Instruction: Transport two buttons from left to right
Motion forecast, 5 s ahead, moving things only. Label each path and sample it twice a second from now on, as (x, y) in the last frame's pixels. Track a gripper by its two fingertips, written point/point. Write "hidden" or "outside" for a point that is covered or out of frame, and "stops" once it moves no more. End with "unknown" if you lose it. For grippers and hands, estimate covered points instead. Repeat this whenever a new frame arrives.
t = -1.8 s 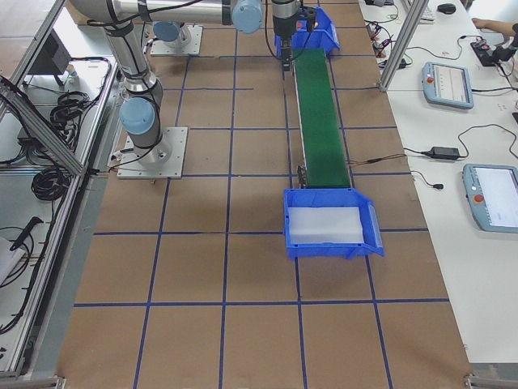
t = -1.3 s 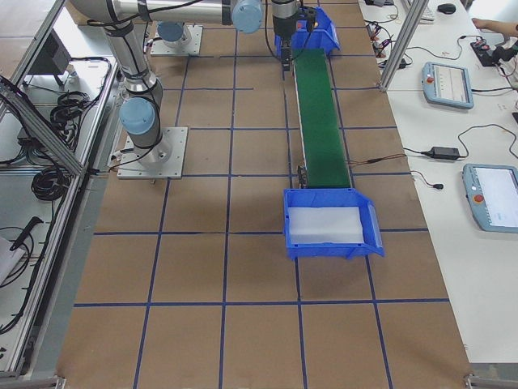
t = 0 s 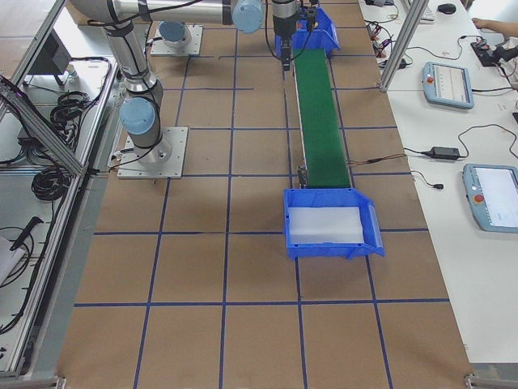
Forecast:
yellow push button: hidden hidden hidden hidden hidden hidden hidden hidden (309, 38) (311, 52) (313, 57)
robot's left gripper: (309, 3)/(311, 12) (312, 13)/(315, 21) (310, 19)/(314, 26) (310, 21)/(314, 29) (310, 23)/(313, 30) (313, 19)/(315, 22) (312, 1)/(313, 5) (310, 6)/(312, 11) (310, 30)/(312, 34) (310, 45)/(312, 50) (312, 50)/(314, 54)

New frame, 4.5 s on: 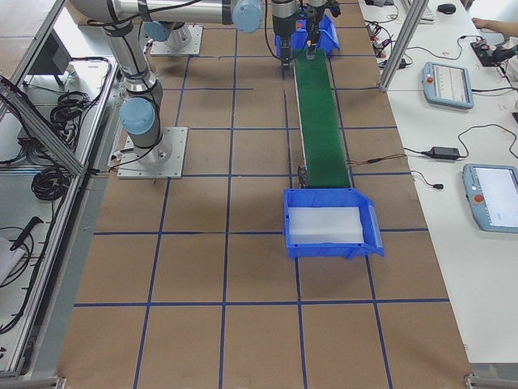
yellow push button: (311, 51) (313, 57) (314, 58) (314, 60) (314, 62) (314, 64) (315, 66) (315, 68) (316, 70) (316, 72) (316, 75)
robot's left gripper: (309, 44)/(311, 49) (312, 50)/(314, 54) (312, 46)/(315, 54) (316, 29)/(320, 39) (317, 5)/(322, 15) (313, 4)/(318, 13) (310, 6)/(314, 15) (308, 6)/(313, 16) (308, 7)/(312, 16) (303, 8)/(307, 17) (296, 16)/(300, 25)

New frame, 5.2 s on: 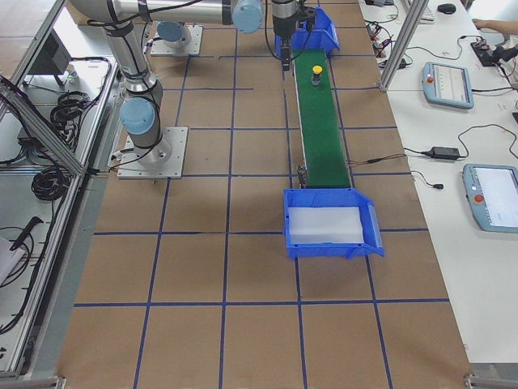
yellow push button: (316, 75) (317, 78) (317, 80) (317, 82) (318, 84) (318, 87) (319, 89) (319, 91) (319, 93) (320, 95) (320, 98)
red push button: (299, 26) (299, 26) (299, 26) (299, 26) hidden hidden hidden (309, 40) (311, 44) (312, 48) (313, 51)
robot's left gripper: (295, 18)/(299, 28) (296, 21)/(298, 31) (296, 22)/(298, 32) (297, 24)/(298, 29) (300, 7)/(301, 12) (302, 0)/(304, 4) (308, 20)/(311, 24) (309, 32)/(311, 36) (311, 37)/(314, 41) (311, 36)/(314, 41) (311, 30)/(316, 39)

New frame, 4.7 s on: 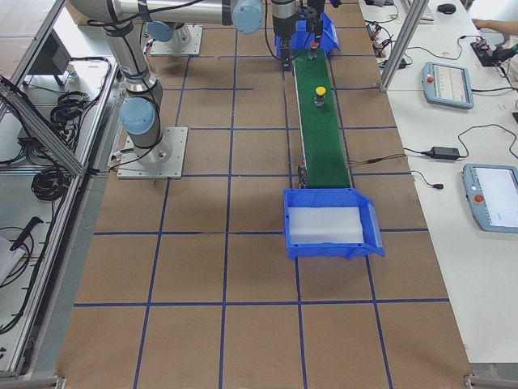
yellow push button: (320, 96) (320, 99) (320, 101) (321, 103) (321, 106) (322, 109) (322, 111) (322, 114) (323, 116) (324, 119) (324, 122)
robot's left gripper: (311, 33)/(315, 41) (311, 22)/(316, 32) outside/(303, 7) outside outside outside outside outside stops
robot's right gripper: (287, 55)/(286, 70) (287, 54)/(286, 70) (287, 55)/(286, 70) (298, 63)/(297, 80) (322, 91)/(322, 109) (339, 115)/(340, 133) (337, 125)/(339, 143) (337, 127)/(339, 145) (337, 126)/(339, 144) (337, 124)/(338, 143) (333, 124)/(334, 143)

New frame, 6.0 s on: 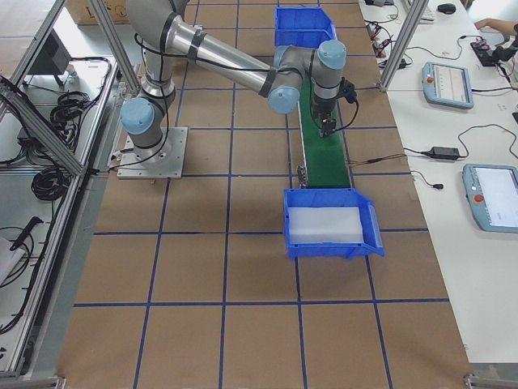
yellow push button: (325, 128) (325, 130) (326, 133) (326, 136) (326, 139) (327, 142) (327, 145) (328, 148) (329, 151) stops
robot's right gripper: (315, 119)/(325, 136) (315, 126)/(333, 138) (314, 138)/(337, 145) (315, 147)/(339, 149) (316, 148)/(339, 150) (316, 148)/(339, 150) (318, 149)/(341, 151) stops

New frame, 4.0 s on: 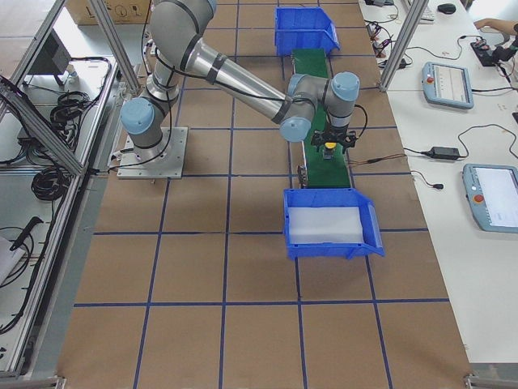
yellow push button: (329, 151) (329, 153) (329, 155) (334, 156) (342, 159) (335, 185) (329, 210) (323, 235) stops
robot's right gripper: (319, 150)/(342, 152) (318, 150)/(342, 152) (320, 152)/(339, 154) (325, 157)/(334, 158) (338, 161)/(348, 162) (336, 202)/(346, 202) (326, 230)/(336, 230) (318, 236)/(327, 236) (313, 235)/(333, 235) (315, 214)/(338, 214) (322, 173)/(349, 171)

